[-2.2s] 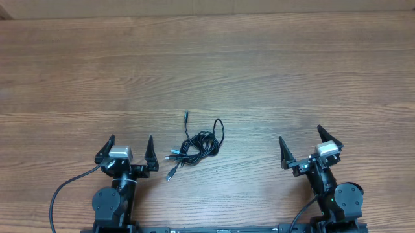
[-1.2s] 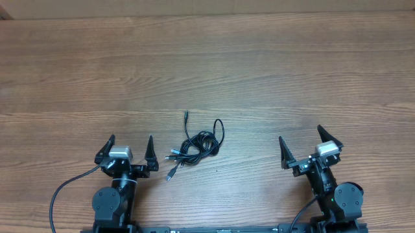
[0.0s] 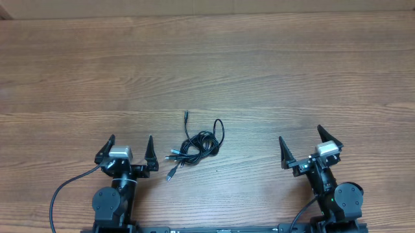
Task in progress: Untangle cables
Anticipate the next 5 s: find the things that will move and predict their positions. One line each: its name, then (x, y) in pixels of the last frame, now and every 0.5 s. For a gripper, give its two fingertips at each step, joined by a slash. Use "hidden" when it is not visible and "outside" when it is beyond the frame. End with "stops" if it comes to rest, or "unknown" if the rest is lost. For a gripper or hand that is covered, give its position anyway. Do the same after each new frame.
robot's left gripper: (115, 136)/(150, 137) (115, 136)/(150, 137) (115, 136)/(150, 137) (115, 136)/(150, 137) (115, 137)/(150, 138) (109, 144)/(145, 144) (111, 129)/(148, 130) (124, 118)/(160, 121) (162, 116)/(192, 132) (174, 124)/(200, 140) (191, 125)/(206, 146)

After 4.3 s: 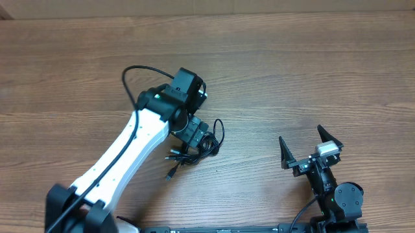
tangled black cable bundle: (198, 146) (198, 146) (198, 146) (198, 146) (199, 146) (195, 145) (185, 138) (185, 126) (185, 123) (196, 123) (219, 132)
robot's left gripper: (168, 118)/(196, 135) (186, 123)/(206, 144) (201, 124)/(214, 145) (202, 126)/(214, 145) (201, 130)/(212, 146) (206, 138)/(207, 139) (185, 126)/(185, 126) (177, 96)/(177, 96) (174, 97)/(174, 97) (187, 106)/(187, 106) (216, 119)/(216, 119)
robot's right gripper: (282, 137)/(317, 127) (282, 137)/(317, 127) (282, 137)/(317, 127) (282, 137)/(317, 127) (282, 137)/(317, 127) (282, 137)/(317, 127) (282, 137)/(317, 127) (282, 137)/(317, 127) (280, 138)/(311, 128) (273, 149)/(302, 134) (260, 145)/(282, 122)

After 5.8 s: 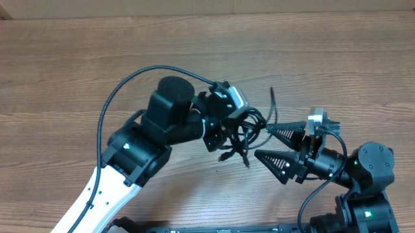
tangled black cable bundle: (246, 129) (252, 124) (251, 127) (251, 131) (254, 135) (257, 132) (259, 131) (256, 130) (255, 144) (242, 120) (250, 124)
robot's left gripper: (247, 114)/(247, 115) (251, 106)/(251, 106) (245, 106)/(245, 106) (251, 115)/(251, 115) (254, 119)/(254, 120) (258, 113)/(258, 113) (253, 119)/(253, 119) (249, 128)/(249, 129) (250, 141)/(250, 141) (238, 120)/(238, 121) (245, 123)/(245, 123)
robot's right gripper: (256, 151)/(266, 127) (256, 149)/(262, 130) (254, 142)/(260, 128) (255, 140)/(260, 127) (256, 135)/(258, 130) (257, 133)/(257, 133) (258, 133)/(258, 133) (264, 132)/(264, 132) (270, 125)/(279, 125) (264, 130)/(279, 126) (261, 133)/(277, 127)

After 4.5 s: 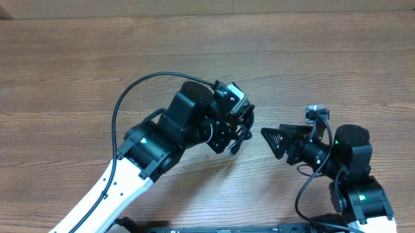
tangled black cable bundle: (242, 120) (250, 124) (251, 127) (252, 131) (253, 131) (253, 132) (253, 133) (257, 132) (260, 127) (259, 125) (259, 124)
robot's left gripper: (238, 120)/(238, 121) (245, 123)/(245, 123) (256, 129)/(256, 129) (260, 135)/(260, 135) (261, 130)/(261, 131) (269, 138)/(269, 138) (278, 135)/(278, 135) (282, 142)/(282, 142) (253, 134)/(253, 134) (242, 138)/(242, 138) (236, 136)/(239, 140)
robot's right gripper: (264, 130)/(279, 126) (261, 133)/(277, 127) (262, 132)/(277, 127) (265, 132)/(280, 128) (262, 133)/(276, 128) (261, 134)/(273, 129) (261, 134)/(273, 127) (258, 123)/(272, 119) (266, 125)/(283, 127) (290, 124)/(290, 124) (282, 120)/(298, 127)

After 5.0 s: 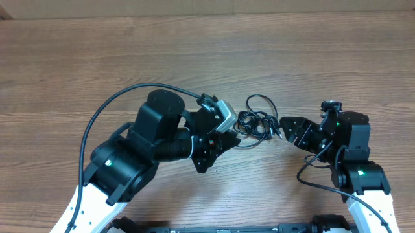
tangled black cable bundle: (259, 124) (259, 124) (259, 124) (259, 124) (259, 124) (259, 124) (260, 125) (253, 122) (245, 126) (241, 138) (249, 148)
robot's left gripper: (236, 136)/(239, 140) (235, 118)/(252, 131) (230, 129)/(251, 132) (233, 127)/(252, 127) (234, 125)/(249, 124) (232, 123)/(247, 122) (245, 125)/(245, 125) (243, 120)/(243, 120) (229, 114)/(229, 114) (227, 129)/(227, 129) (239, 141)/(239, 141)
robot's right gripper: (282, 120)/(298, 127) (288, 119)/(309, 138) (297, 120)/(315, 144) (298, 120)/(315, 144) (298, 120)/(315, 144) (298, 120)/(315, 144) (298, 120)/(315, 143) (283, 120)/(305, 133) (261, 137)/(277, 132) (253, 150)/(266, 132) (257, 146)/(263, 138)

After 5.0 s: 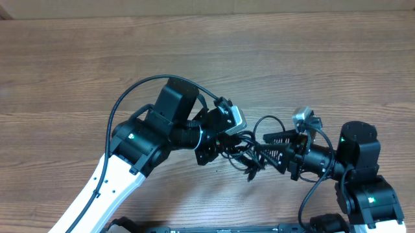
tangled black cable bundle: (249, 148) (250, 140) (253, 142) (253, 149) (254, 155) (256, 161) (248, 158) (246, 146) (257, 145) (250, 134) (246, 118)
robot's left gripper: (239, 141)/(239, 141) (244, 130)/(244, 130) (248, 130)/(248, 130) (242, 137)/(242, 137) (246, 151)/(246, 151) (250, 157)/(250, 157) (242, 152)/(242, 152) (233, 140)/(233, 140) (250, 140)/(250, 140) (251, 146)/(251, 146) (227, 112)/(228, 112)
robot's right gripper: (257, 146)/(263, 138) (259, 144)/(261, 142) (260, 142)/(260, 142) (260, 142)/(260, 142) (260, 142)/(260, 142) (262, 142)/(263, 141) (261, 140)/(278, 132) (266, 139)/(287, 134) (267, 139)/(292, 134) (292, 137)/(323, 149) (289, 128)/(319, 138)

